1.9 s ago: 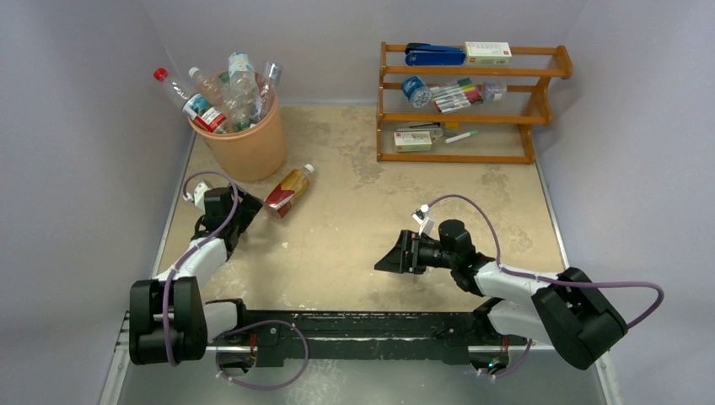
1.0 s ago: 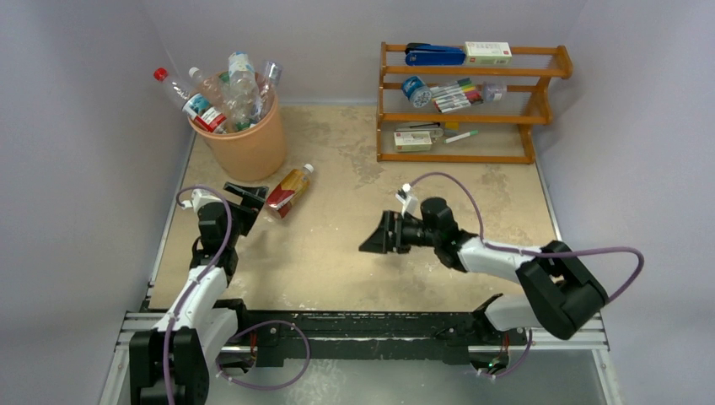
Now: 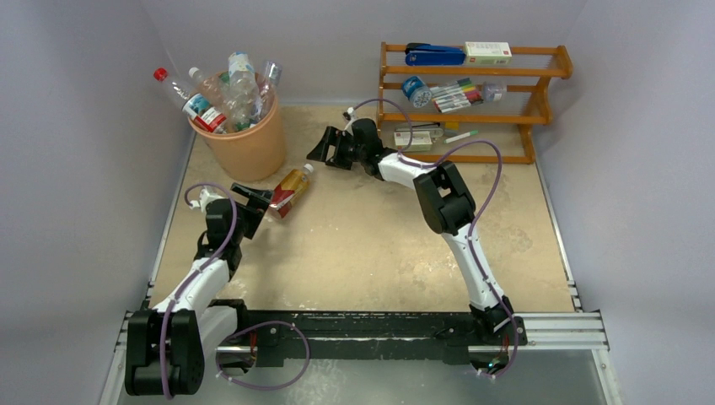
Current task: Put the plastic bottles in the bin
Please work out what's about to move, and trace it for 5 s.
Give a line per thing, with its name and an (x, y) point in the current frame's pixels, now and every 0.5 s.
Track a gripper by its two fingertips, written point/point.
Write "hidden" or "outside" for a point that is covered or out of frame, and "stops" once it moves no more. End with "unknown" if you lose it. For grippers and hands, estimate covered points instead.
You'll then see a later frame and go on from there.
amber plastic bottle with red label: (289, 191) (289, 192) (287, 196) (285, 198) (285, 202) (291, 205) (300, 205) (309, 194) (303, 165) (290, 162) (283, 159)
robot's left gripper: (259, 214)/(271, 192) (261, 217)/(273, 194) (259, 217)/(272, 194) (259, 218)/(272, 195) (257, 217)/(271, 194) (258, 189)/(272, 166) (252, 175)/(268, 154) (253, 176)/(269, 155) (258, 171)/(273, 152) stops
robot's right gripper: (308, 158)/(326, 163) (308, 161)/(322, 165) (295, 173)/(306, 177) (293, 171)/(302, 177) (299, 179)/(303, 182) (320, 180)/(323, 184) (334, 195)/(335, 200) (341, 179)/(339, 186) (333, 161)/(331, 168) (322, 162)/(319, 169) (315, 158)/(312, 165)

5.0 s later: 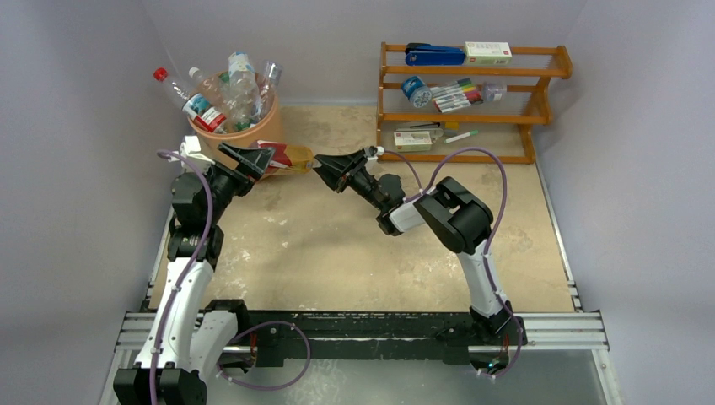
amber plastic bottle with red label: (283, 159) (279, 157) (279, 155) (276, 161) (273, 157) (238, 123) (215, 116) (210, 108) (209, 109) (210, 113) (212, 114)
robot's left gripper: (257, 165)/(272, 149) (261, 165)/(271, 153) (259, 158)/(270, 145) (252, 156)/(265, 142) (247, 149)/(262, 135) (208, 110)/(229, 96) (179, 104)/(201, 88) (167, 103)/(189, 85) (174, 104)/(196, 87) (184, 106)/(204, 90) (189, 109)/(209, 93)
robot's right gripper: (315, 157)/(312, 164) (311, 157)/(308, 164) (312, 164)/(309, 171) (302, 181)/(299, 188) (301, 202)/(298, 220) (319, 229)/(322, 248) (322, 234)/(325, 253) stops

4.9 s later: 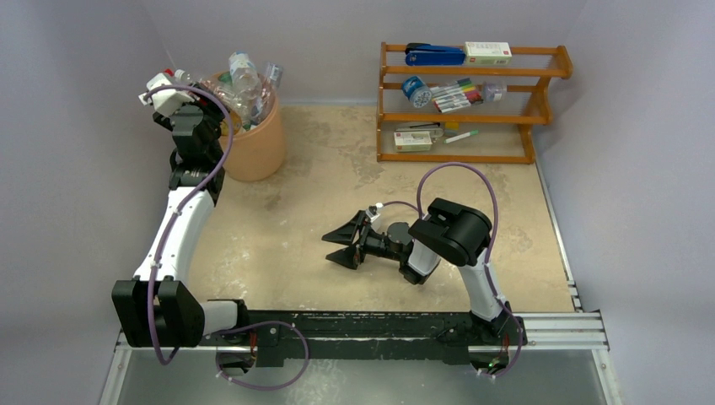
robot's left gripper: (188, 108)/(209, 93) (189, 109)/(210, 93) (193, 122)/(217, 105) (184, 126)/(212, 106) (165, 128)/(195, 104) (174, 134)/(207, 114) (233, 175)/(258, 161) (291, 199)/(315, 190) (262, 204)/(287, 190) (225, 205)/(252, 189) (217, 206)/(246, 193)
robot's right gripper: (322, 238)/(326, 256) (322, 237)/(325, 255) (321, 237)/(324, 255) (320, 237)/(323, 255) (318, 239)/(321, 257) (310, 232)/(315, 244) (318, 181)/(340, 182) (406, 165)/(431, 174) (457, 178)/(485, 191) (475, 176)/(506, 190) (485, 176)/(515, 190)

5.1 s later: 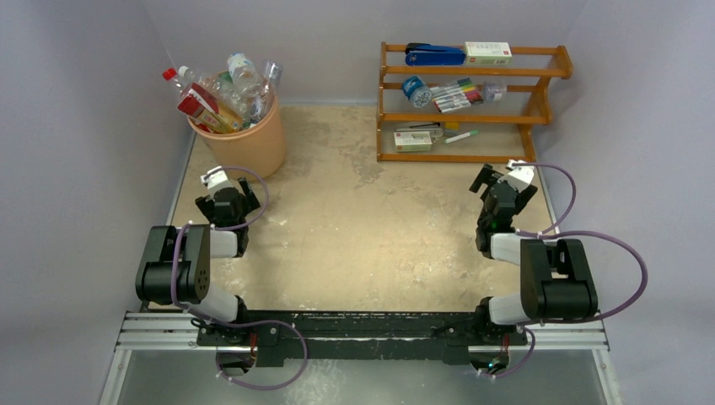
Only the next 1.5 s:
robot's right gripper: (486, 174)/(517, 187) (486, 167)/(517, 177) (477, 168)/(511, 173) (475, 167)/(509, 172)

